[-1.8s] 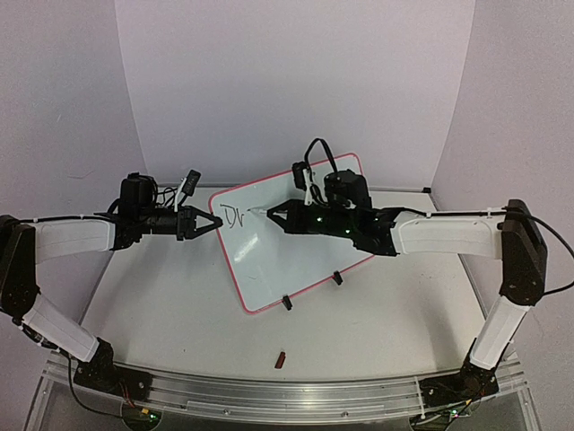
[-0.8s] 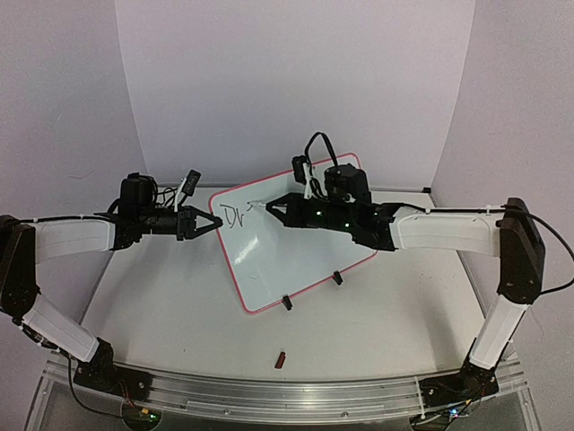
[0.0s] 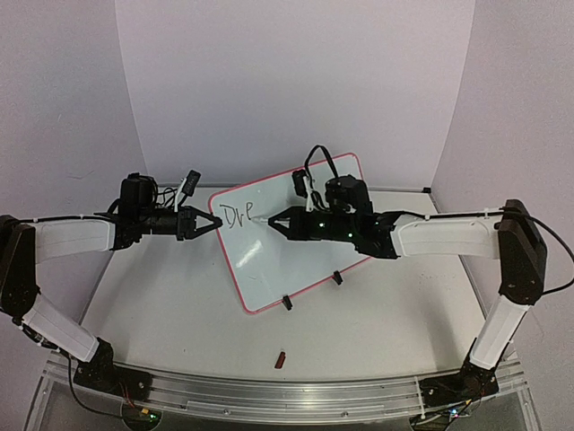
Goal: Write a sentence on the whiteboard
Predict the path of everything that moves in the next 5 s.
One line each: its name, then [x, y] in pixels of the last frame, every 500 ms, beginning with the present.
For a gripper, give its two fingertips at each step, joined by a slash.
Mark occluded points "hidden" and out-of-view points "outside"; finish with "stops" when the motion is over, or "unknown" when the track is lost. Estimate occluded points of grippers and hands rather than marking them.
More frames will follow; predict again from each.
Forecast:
white marker pen: [270, 222] [278, 214] [283, 205] [280, 206] [280, 217] [282, 215] [283, 214] [283, 213] [285, 213] [288, 211] [301, 193]
right gripper: [268, 219]/[268, 224] [276, 211]/[276, 216] [281, 203]/[281, 208] [278, 203]/[278, 208] [278, 214]/[278, 220] [281, 212]/[280, 217] [281, 211]/[280, 216] [281, 210]/[281, 215] [283, 210]/[282, 215] [286, 209]/[285, 214] [300, 190]/[299, 196]

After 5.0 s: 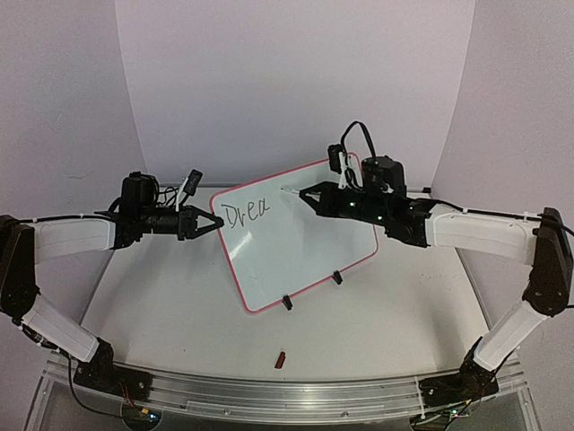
white marker pen: [301, 193] [293, 195] [289, 198] [290, 208] [291, 206] [291, 200] [293, 203] [295, 207] [295, 203] [297, 198] [300, 207]
right gripper: [300, 190]/[299, 196] [292, 192]/[291, 197] [288, 195]/[287, 200] [288, 206]/[288, 210] [289, 204]/[289, 209] [289, 198]/[289, 203] [291, 200]/[291, 205] [293, 204]/[293, 209] [293, 201]/[293, 206] [295, 196]/[295, 201] [298, 205]/[297, 209]

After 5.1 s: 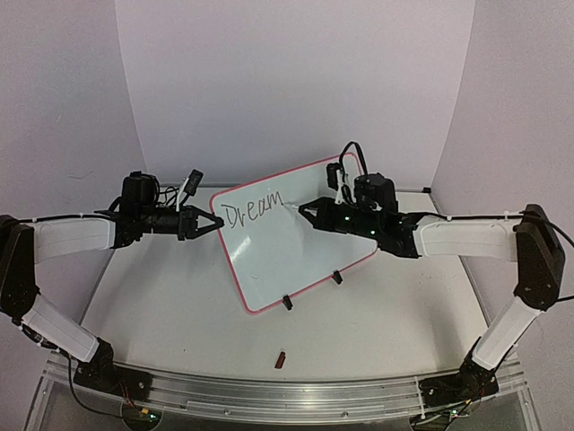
white marker pen: [300, 209] [308, 198] [306, 193] [303, 194] [304, 203] [309, 206] [307, 209] [321, 188] [328, 186] [327, 189] [324, 190]
right gripper: [299, 207]/[298, 211] [306, 195]/[305, 199] [305, 190]/[304, 196] [301, 191]/[301, 197] [302, 200]/[301, 206] [308, 203]/[307, 208] [305, 206]/[304, 211] [319, 185]/[317, 190] [326, 182]/[324, 188] [325, 186]/[324, 192] [322, 187]/[322, 192]

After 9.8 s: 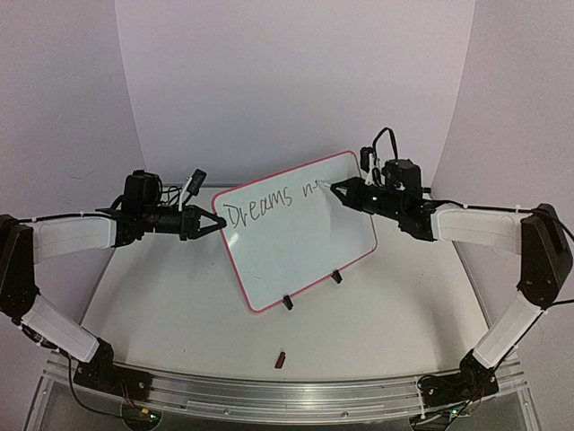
white marker pen: [332, 188] [333, 196] [337, 194] [337, 189] [337, 187] [337, 184] [336, 183] [338, 190] [341, 193] [344, 186] [343, 181]
right gripper: [331, 185]/[330, 189] [332, 193]/[330, 198] [336, 192]/[335, 196] [336, 186]/[335, 191] [336, 185]/[335, 189] [336, 182]/[335, 186] [335, 179]/[333, 184] [337, 186]/[335, 191] [340, 190]/[338, 195] [343, 183]/[341, 187] [342, 179]/[341, 183]

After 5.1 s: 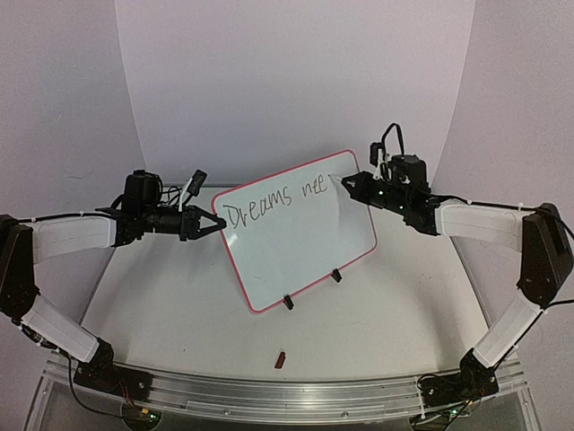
white marker pen: [343, 181] [342, 191] [342, 185] [342, 174] [342, 179] [345, 188] [357, 178] [363, 173] [359, 177] [318, 208] [278, 240]
right gripper: [342, 179]/[341, 183] [341, 188]/[340, 192] [341, 182]/[340, 187] [341, 172]/[339, 176] [341, 176]/[339, 181] [344, 185]/[343, 189] [356, 175]/[356, 179] [362, 170]/[361, 175] [357, 174]/[355, 179] [316, 205]/[315, 211] [275, 237]/[275, 243]

